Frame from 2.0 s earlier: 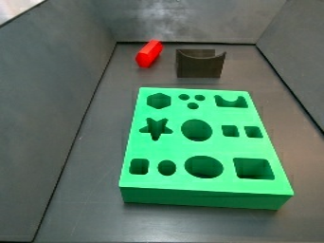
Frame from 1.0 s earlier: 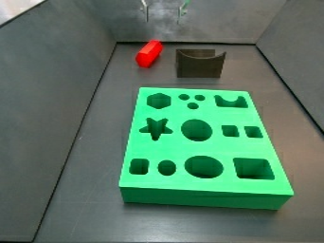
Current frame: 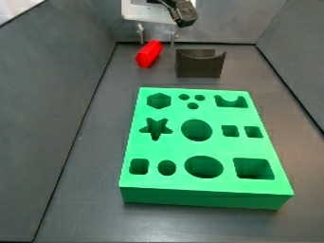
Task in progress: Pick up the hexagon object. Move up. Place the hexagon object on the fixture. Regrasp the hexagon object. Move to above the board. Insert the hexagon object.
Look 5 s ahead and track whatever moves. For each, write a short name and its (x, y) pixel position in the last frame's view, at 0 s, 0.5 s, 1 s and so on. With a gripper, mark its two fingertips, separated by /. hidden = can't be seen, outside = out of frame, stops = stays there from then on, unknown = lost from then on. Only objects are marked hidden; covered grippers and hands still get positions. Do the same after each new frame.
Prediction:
red hexagonal peg: (149, 54) (149, 54) (149, 54) (151, 55) (151, 55) (151, 46) (151, 33) (151, 15) (159, 4) (174, 0) (191, 0)
gripper: (172, 46)/(146, 44) (168, 54)/(144, 51) (167, 58)/(144, 54) (162, 58)/(151, 56) (162, 58)/(151, 57) (163, 52)/(152, 51) (163, 38)/(152, 37) (164, 18)/(152, 17) outside outside (199, 1)/(183, 3)

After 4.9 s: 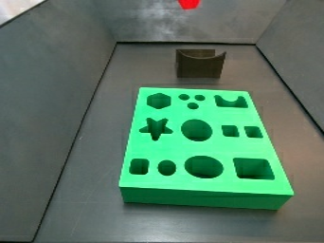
red hexagonal peg: (189, 0) (200, 0) (200, 13) (200, 25) (200, 38) (200, 47) (200, 50) stops
gripper: outside/(182, 0) (205, 3)/(190, 3) (210, 3)/(195, 3) (207, 26)/(193, 25) (205, 49)/(192, 49) (205, 61)/(193, 61) (215, 55)/(187, 54) (219, 34)/(189, 33) (226, 15)/(192, 12) (232, 4)/outside (231, 3)/outside

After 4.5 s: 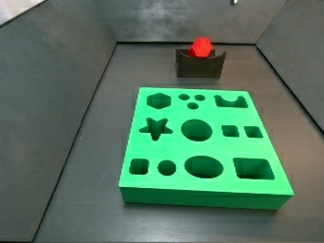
red hexagonal peg: (200, 51) (200, 51) (200, 51) (200, 51) (200, 51) (200, 51) (200, 51) (200, 51) (200, 51) (201, 46) (206, 27)
gripper: (232, 4)/outside (231, 3)/outside (229, 1)/outside outside outside outside (217, 24)/(185, 23) (214, 45)/(184, 45) (214, 54)/(185, 55) (206, 54)/(193, 54) (213, 31)/(200, 31)

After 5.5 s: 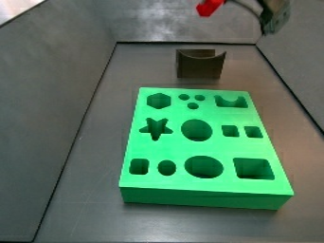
red hexagonal peg: (212, 2) hidden hidden hidden hidden hidden hidden hidden (168, 0) (169, 15) (167, 37)
gripper: (221, 1)/(207, 1) outside outside outside outside outside outside outside outside (183, 3)/(157, 1) (180, 29)/(156, 26)

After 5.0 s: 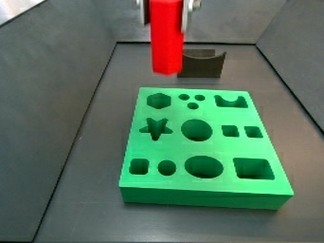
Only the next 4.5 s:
red hexagonal peg: (167, 37) (164, 62) (161, 69) (160, 74) (159, 77) (159, 77) (157, 77) (156, 77) (157, 77) (157, 81)
gripper: (180, 29)/(156, 26) (175, 60)/(153, 57) (172, 66)/(152, 63) (171, 72)/(151, 68) (169, 76)/(150, 72) (169, 76)/(150, 71) (167, 76)/(149, 71) (165, 76)/(147, 71) (166, 77)/(148, 72) (166, 81)/(148, 75)

